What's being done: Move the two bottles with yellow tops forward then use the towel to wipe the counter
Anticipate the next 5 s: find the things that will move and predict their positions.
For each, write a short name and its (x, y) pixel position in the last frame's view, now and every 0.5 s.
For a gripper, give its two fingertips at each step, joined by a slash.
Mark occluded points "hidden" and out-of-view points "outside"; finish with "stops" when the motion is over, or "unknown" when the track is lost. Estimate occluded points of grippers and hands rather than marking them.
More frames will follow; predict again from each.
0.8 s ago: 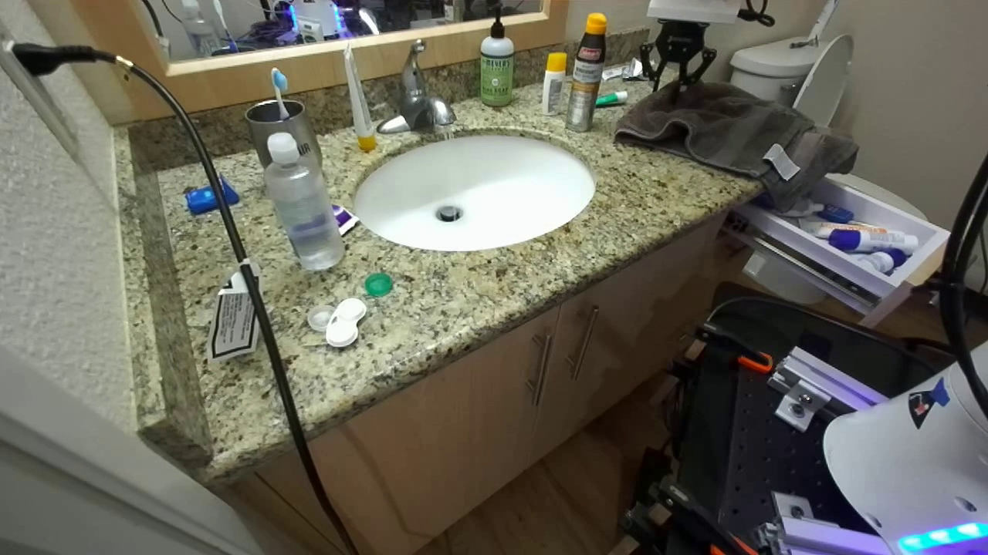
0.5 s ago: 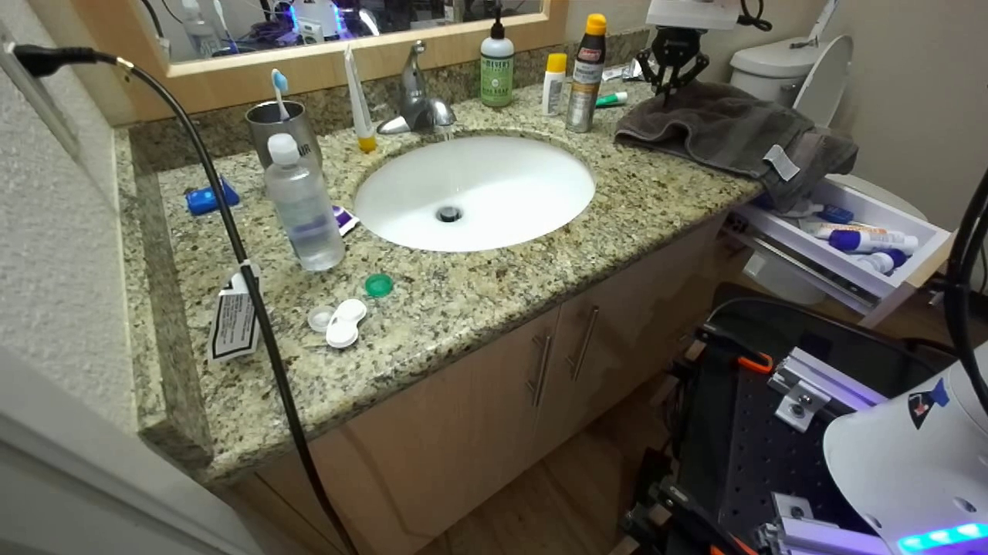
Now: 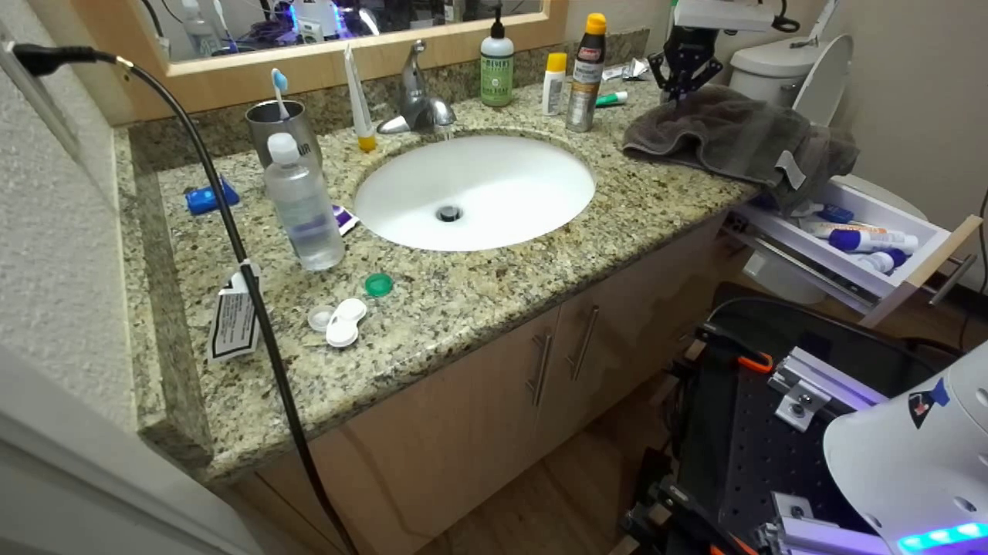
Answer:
dark gray towel: (743, 140) (748, 147) (746, 156) (738, 167) (700, 194) (658, 226) (642, 231) (657, 218) (681, 198) (694, 186) (681, 189)
gripper: (671, 112)/(668, 112) (677, 118)/(674, 118) (671, 115)/(669, 115) (673, 127)/(671, 128) (653, 147)/(652, 148) (625, 150)/(624, 151) (621, 135)/(620, 136) (635, 137)/(633, 137) (653, 139)/(651, 139) (674, 128)/(672, 128) (642, 128)/(639, 128)

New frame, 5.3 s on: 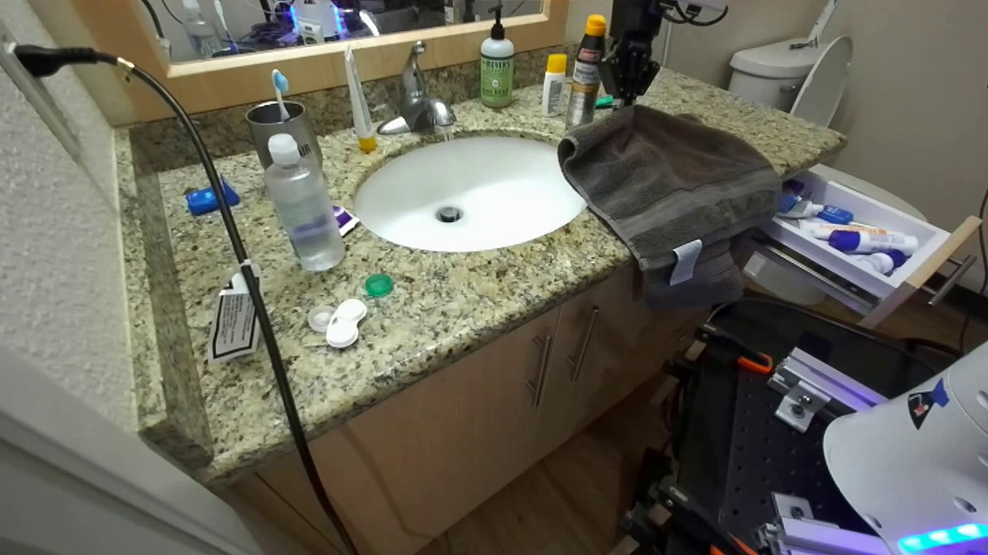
dark gray towel: (673, 191) (650, 200) (649, 212) (648, 225) (636, 237) (657, 227) (683, 200) (703, 174) (720, 151) (716, 143) (708, 140)
green and white tube: (605, 100) (605, 100) (605, 100) (605, 100) (605, 100) (605, 100) (605, 100) (605, 100) (605, 100) (595, 102) (583, 103)
gripper: (623, 123)/(622, 123) (582, 130)/(581, 131) (589, 134)/(587, 135) (588, 159)/(588, 161) (574, 177)/(574, 179) (624, 155)/(623, 156) (652, 141)/(650, 142) (674, 128)/(672, 128) (706, 101)/(704, 101) (675, 77)/(673, 76) (672, 105)/(670, 105)

